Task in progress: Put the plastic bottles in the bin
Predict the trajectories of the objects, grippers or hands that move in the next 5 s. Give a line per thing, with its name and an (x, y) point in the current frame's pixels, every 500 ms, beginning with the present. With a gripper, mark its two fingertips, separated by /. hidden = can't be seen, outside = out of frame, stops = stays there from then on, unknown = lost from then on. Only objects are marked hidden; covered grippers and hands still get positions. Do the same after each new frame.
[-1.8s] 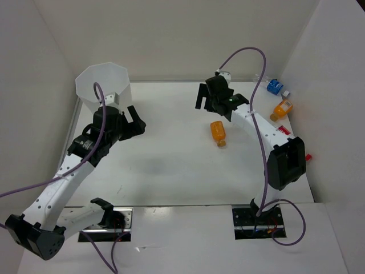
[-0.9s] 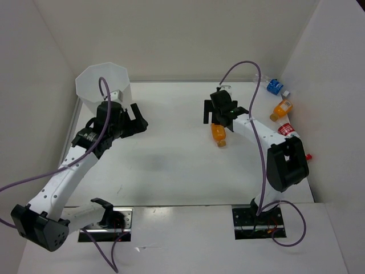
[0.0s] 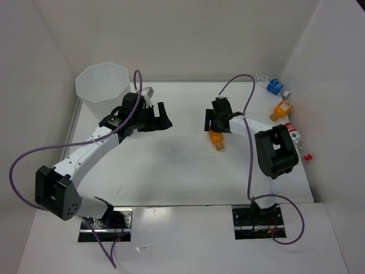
orange bottle: (216, 137) (206, 134) (188, 122) (182, 118) (183, 119) (171, 105) (151, 87) (106, 90) hidden hidden hidden
robot's left gripper: (155, 126)/(171, 124) (162, 127)/(177, 127) (179, 135)/(192, 136) (174, 128)/(189, 130) (177, 128)/(187, 130) (171, 121)/(179, 122) (138, 91)/(147, 90) (83, 80)/(92, 75) (87, 79)/(105, 71) (138, 78)/(154, 77) (159, 93)/(175, 94)
robot's right gripper: (207, 129)/(221, 130) (200, 124)/(211, 126) (181, 105)/(191, 109) (176, 106)/(186, 110) (175, 108)/(184, 112) (186, 96)/(199, 104) (209, 83)/(222, 91) (247, 91)/(263, 100) (271, 108)/(291, 110) (285, 115)/(305, 114) (281, 127)/(299, 127)

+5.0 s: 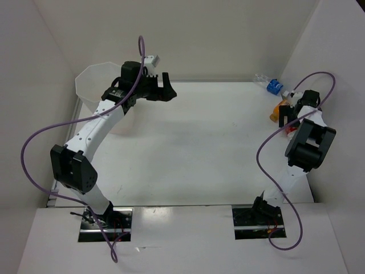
clear bottle with red label: (294, 137) (279, 127) (250, 106) (213, 95) (200, 95) (194, 91) (170, 75) (103, 60) (96, 85) hidden hidden
robot's left gripper: (159, 93)/(176, 94) (157, 93)/(174, 94) (165, 100)/(180, 103) (190, 99)/(201, 105) (199, 103)/(211, 110) (201, 104)/(210, 108) (177, 89)/(189, 92) (87, 60)/(103, 55) (88, 64)/(108, 57) (130, 64)/(150, 64) (134, 74)/(153, 74)
robot's right gripper: (281, 127)/(300, 127) (274, 129)/(285, 129) (248, 96)/(259, 95) (197, 82)/(204, 86) (195, 76)/(199, 82) (192, 75)/(199, 82) (209, 63)/(220, 72) (252, 71)/(264, 84) (273, 88)/(285, 103) (279, 98)/(283, 115) (280, 98)/(282, 114)

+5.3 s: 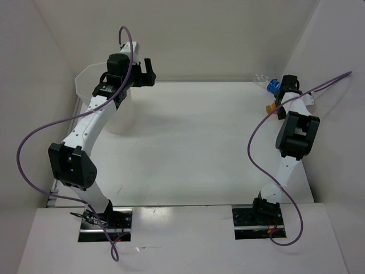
orange bottle: (278, 107) (276, 104) (275, 106) (262, 96) (214, 81) (205, 84) (199, 84) (198, 84) (197, 84) (169, 83) (120, 79)
robot's left gripper: (137, 75)/(155, 76) (138, 76)/(156, 77) (138, 76)/(156, 76) (161, 84)/(175, 88) (203, 105)/(213, 111) (191, 100)/(204, 105) (193, 98)/(206, 102) (199, 100)/(203, 102) (191, 97)/(205, 100) (154, 81)/(171, 83) (72, 81)/(92, 65)
robot's right gripper: (279, 101)/(282, 118) (278, 94)/(282, 109) (273, 101)/(277, 112) (257, 93)/(264, 103) (198, 81)/(208, 87) (196, 83)/(207, 90) (189, 86)/(199, 93) (189, 84)/(198, 92) (188, 84)/(198, 91) (166, 70)/(176, 73) (102, 82)/(113, 78)

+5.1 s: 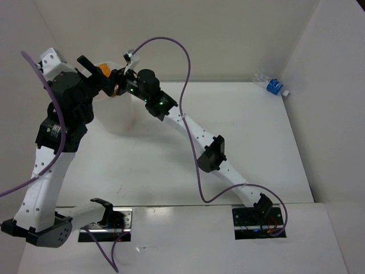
orange bottle: (107, 78) (108, 82) (109, 91) (109, 92) hidden hidden hidden hidden hidden hidden hidden
clear bottle with blue label: (271, 84) (271, 84) (271, 84) (271, 84) (271, 84) (271, 85) (269, 86) (262, 84) (227, 82) (181, 85) (167, 86)
robot's left gripper: (77, 83)/(98, 68) (79, 84)/(99, 69) (90, 84)/(111, 71) (107, 83)/(128, 75) (133, 88)/(152, 84) (138, 91)/(157, 89) (142, 99)/(160, 98) (142, 101)/(160, 100) (151, 94)/(168, 91) (158, 88)/(172, 84) (155, 88)/(168, 81)
robot's right gripper: (97, 83)/(108, 78) (100, 67)/(112, 62) (99, 73)/(116, 67) (163, 45)/(181, 43) (265, 57)/(282, 61) (263, 83)/(280, 81) (266, 93)/(281, 90) (262, 96)/(272, 94) (230, 82)/(236, 77) (177, 97)/(182, 90) (169, 98)/(174, 91)

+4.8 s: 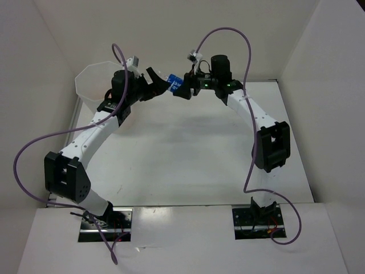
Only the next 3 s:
clear bottle with blue label: (172, 82) (159, 91) (154, 91) (125, 81) (99, 82) (96, 95) hidden
robot's left gripper: (155, 90)/(169, 84) (155, 87)/(168, 80) (153, 83)/(162, 77) (98, 61)/(110, 51) (83, 67)/(100, 54) (99, 74)/(117, 64) (101, 88)/(120, 78)
robot's right gripper: (173, 94)/(178, 87) (160, 105)/(165, 97) (154, 105)/(162, 94) (166, 97)/(179, 82) (175, 88)/(192, 78) (194, 90)/(213, 93) (204, 94)/(222, 100)

